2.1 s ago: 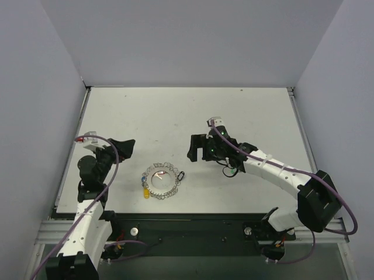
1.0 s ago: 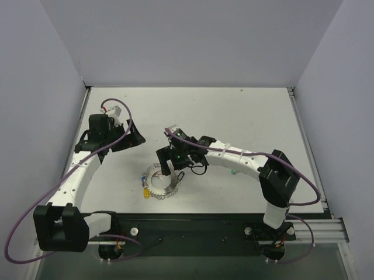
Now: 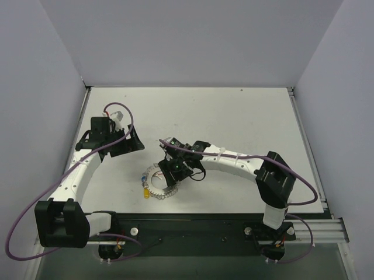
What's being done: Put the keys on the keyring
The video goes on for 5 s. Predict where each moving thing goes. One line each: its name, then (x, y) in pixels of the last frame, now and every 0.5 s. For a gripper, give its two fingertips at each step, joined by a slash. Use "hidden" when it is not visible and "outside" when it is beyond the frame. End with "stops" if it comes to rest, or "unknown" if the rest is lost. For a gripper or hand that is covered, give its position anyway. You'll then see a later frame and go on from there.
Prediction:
metal disc keyring with tagged keys: (161, 181) (161, 181) (161, 181) (161, 179) (166, 175) (171, 172) (185, 168) (181, 173) stops
robot's left gripper: (127, 151)/(143, 147) (128, 151)/(144, 147) (128, 151)/(144, 147) (128, 151)/(144, 147) (130, 147)/(145, 144) (139, 140)/(151, 141) (158, 134)/(166, 143) (172, 141)/(174, 154) (180, 152)/(179, 158) (185, 159)/(184, 162) (186, 160)/(186, 160)
robot's right gripper: (169, 185)/(179, 179) (173, 193)/(179, 189) (171, 193)/(176, 190) (172, 193)/(174, 192) (177, 185)/(179, 183) (183, 168)/(184, 166) (187, 160)/(188, 158) (183, 163)/(184, 160) (184, 164)/(184, 162) (186, 163)/(186, 161) (187, 162)/(187, 159)

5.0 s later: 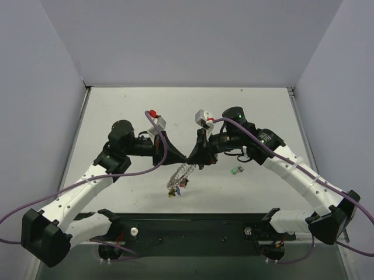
metal disc keyring with tagged keys: (182, 174) (179, 164) (167, 156) (182, 164) (180, 164) (177, 162) (172, 154) (170, 155) (175, 161) (180, 167) (182, 171)
robot's left gripper: (186, 160)/(186, 160) (174, 149)/(174, 149) (171, 147)/(171, 147) (175, 152)/(175, 152) (175, 150)/(175, 150) (175, 148)/(175, 148) (173, 144)/(173, 144) (166, 135)/(166, 135) (177, 155)/(177, 155) stops
robot's right gripper: (187, 162)/(188, 159) (196, 156)/(202, 137) (188, 156)/(192, 139) (176, 162)/(177, 150) (176, 153)/(177, 151) (178, 153)/(179, 150) (183, 154)/(184, 151) (194, 163)/(197, 154) (194, 157)/(199, 142) (186, 162)/(188, 148) (183, 157)/(185, 146)

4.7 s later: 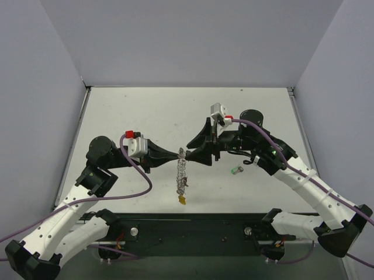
metal disc keyring with tagged keys: (182, 171) (181, 170) (181, 167) (179, 162) (178, 161) (182, 162) (183, 162) (182, 162) (180, 165) (187, 165) (188, 166)
robot's left gripper: (178, 155)/(178, 155) (178, 154)/(178, 154) (178, 152)/(178, 152) (179, 150)/(179, 150) (177, 145)/(177, 145) (178, 147)/(178, 147) (181, 151)/(181, 151) (181, 150)/(181, 150) (178, 141)/(180, 150) (176, 144)/(177, 155) (183, 148)/(182, 155)
robot's right gripper: (185, 157)/(187, 146) (181, 158)/(183, 147) (180, 156)/(181, 153) (182, 159)/(183, 152) (183, 166)/(184, 154) (184, 162)/(187, 149) (181, 157)/(183, 148) (180, 154)/(181, 152) (181, 153)/(181, 151) (187, 155)/(187, 152) (190, 153)/(190, 150)

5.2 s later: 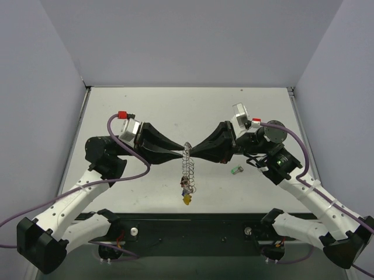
metal disc keyring with tagged keys: (188, 167) (189, 161) (187, 166) (187, 163) (187, 161) (185, 158) (186, 160) (188, 159) (198, 154) (188, 156) (186, 159)
robot's left gripper: (184, 148)/(183, 154) (184, 148)/(183, 153) (186, 145)/(186, 149) (187, 143)/(187, 147) (186, 143)/(186, 143) (188, 141)/(188, 142) (190, 142)/(190, 145) (192, 143)/(192, 143) (193, 140)/(193, 140) (188, 142)/(188, 142) (186, 144)/(186, 144)
robot's right gripper: (190, 153)/(190, 150) (188, 151)/(188, 148) (188, 151)/(187, 148) (187, 149)/(187, 147) (187, 147)/(187, 144) (187, 146)/(187, 144) (188, 149)/(188, 146) (191, 151)/(190, 145) (191, 155)/(192, 140) (202, 144)/(210, 128) (196, 147)/(200, 135)

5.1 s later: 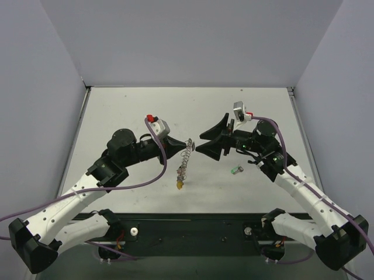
metal disc keyring with tagged keys: (186, 159) (180, 167) (171, 177) (177, 180) (178, 181) (178, 181) (178, 181) (178, 182) (181, 186) (183, 188) (184, 188)
key with green tag: (237, 170) (237, 170) (237, 170) (237, 170) (237, 170) (236, 170) (235, 169) (225, 160) (216, 154) (210, 152) (200, 155)
robot's left gripper: (186, 145)/(186, 145) (175, 158)/(175, 158) (166, 165)/(166, 165) (172, 170)/(172, 170) (173, 170)/(173, 170) (173, 170)/(173, 170) (173, 170)/(173, 170) (174, 172)/(174, 172) (179, 174)/(179, 174) (182, 178)/(182, 178) (183, 177)/(183, 177)
robot's right gripper: (196, 147)/(200, 135) (210, 142)/(223, 140) (233, 156)/(246, 160) (238, 166)/(245, 168) (237, 163)/(243, 164) (238, 165)/(242, 165) (238, 164)/(240, 165) (231, 149)/(233, 150) (216, 149)/(217, 149) (211, 145)/(212, 144) (200, 149)/(202, 148)

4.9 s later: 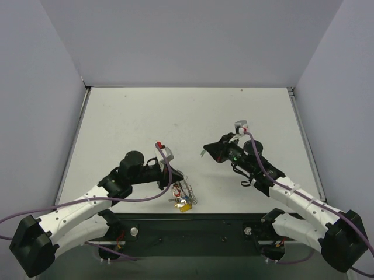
metal disc keyring with tagged keys: (184, 188) (184, 188) (184, 183) stops
key with green tag: (203, 153) (192, 163) (189, 167) (190, 173) (185, 173) (185, 172) (184, 172) (184, 173) (184, 172) (185, 170) (186, 168)
robot's left gripper: (183, 177)/(183, 177) (183, 176)/(183, 176) (181, 171)/(181, 171) stops
robot's right gripper: (204, 146)/(206, 145) (191, 156)/(193, 155) (188, 162)/(189, 160) (188, 168)/(189, 166) (184, 169)/(185, 167) (184, 166)/(185, 165) (184, 168)/(185, 167) (183, 168)/(184, 167) (183, 167)/(184, 166) (184, 165)/(185, 163) (185, 163)/(186, 161)

